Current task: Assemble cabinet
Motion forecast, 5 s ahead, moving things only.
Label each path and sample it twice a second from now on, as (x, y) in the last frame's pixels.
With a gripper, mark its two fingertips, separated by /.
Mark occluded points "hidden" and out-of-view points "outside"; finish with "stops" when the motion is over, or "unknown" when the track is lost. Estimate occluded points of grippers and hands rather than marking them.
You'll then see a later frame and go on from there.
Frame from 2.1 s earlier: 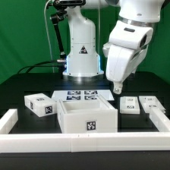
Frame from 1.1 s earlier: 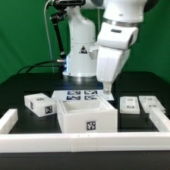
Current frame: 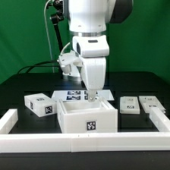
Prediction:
white cabinet body: (87, 117) (87, 117) (87, 117) (87, 117) (86, 117) (92, 117) (106, 118) (126, 120) (135, 121) stops
gripper: (91, 100)/(86, 88) (89, 100)/(83, 89) (90, 108)/(84, 95) (90, 111)/(85, 101) (87, 107)/(87, 105) (90, 107)/(90, 106) (113, 108)/(113, 107) (130, 110)/(129, 109) (139, 111)/(138, 110) (139, 113)/(136, 108) (137, 105)/(131, 93)

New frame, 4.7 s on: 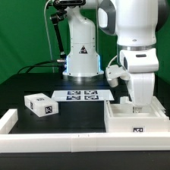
white cabinet door: (152, 104) (152, 104) (152, 104) (152, 104) (152, 104) (152, 104) (152, 104) (151, 104) (145, 95) (138, 94) (136, 94)
gripper: (137, 113)/(133, 103) (138, 96)/(132, 86) (145, 95)/(141, 85) (145, 97)/(141, 87) (153, 101)/(148, 91) (153, 104)/(149, 95) (150, 101)/(150, 99) (150, 100)/(150, 99) (145, 89)/(145, 89) (135, 89)/(135, 88) (134, 89)/(134, 89)

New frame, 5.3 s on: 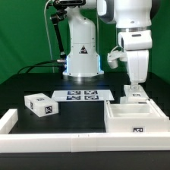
white cabinet door: (136, 94) (136, 94) (136, 96) (138, 98) (139, 101) (142, 106) (144, 109) (145, 111) stops
gripper: (135, 89)/(134, 88) (134, 89)/(134, 88) (134, 91)/(134, 91) (134, 92)/(134, 91) (138, 96)/(137, 95) (140, 101)/(139, 100) (142, 104)/(141, 103) (142, 106)/(142, 105) (143, 105)/(141, 101) (135, 87)/(133, 80) (126, 76)/(126, 71)

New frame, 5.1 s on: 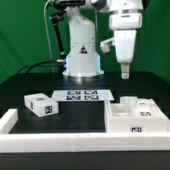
white cabinet door: (130, 105) (130, 105) (130, 105) (130, 105) (130, 105) (128, 103) (121, 96) (115, 91) (116, 93) (117, 95) (118, 96)
gripper: (126, 78)/(126, 74) (129, 89)/(129, 83) (129, 100)/(130, 92) (130, 103)/(130, 95) (130, 100)/(130, 98) (129, 97)/(129, 97) (123, 85)/(123, 84) (116, 85)/(116, 84) (117, 87)/(117, 86) (117, 89)/(117, 88) (119, 90)/(119, 89)

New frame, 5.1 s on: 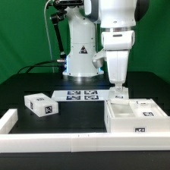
white cabinet door: (118, 96) (117, 97) (117, 98) (119, 101) (121, 106) (123, 110) (124, 111) stops
gripper: (119, 90)/(119, 89) (118, 92)/(118, 91) (116, 92)/(116, 91) (118, 95)/(117, 94) (120, 100)/(119, 99) (122, 105)/(121, 104) (121, 104)/(121, 103) (115, 92)/(114, 88) (113, 86)/(123, 82) (113, 87)/(123, 83) (113, 87)/(123, 83)

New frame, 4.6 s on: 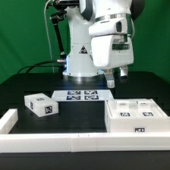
gripper: (113, 87)/(123, 83) (111, 87)/(126, 83) (109, 90)/(134, 85) (109, 91)/(139, 85) (109, 96)/(140, 92) (116, 100)/(146, 97) (114, 102)/(144, 99) (114, 109)/(144, 107) (112, 113)/(141, 111) (111, 114)/(141, 111) (112, 116)/(143, 113)

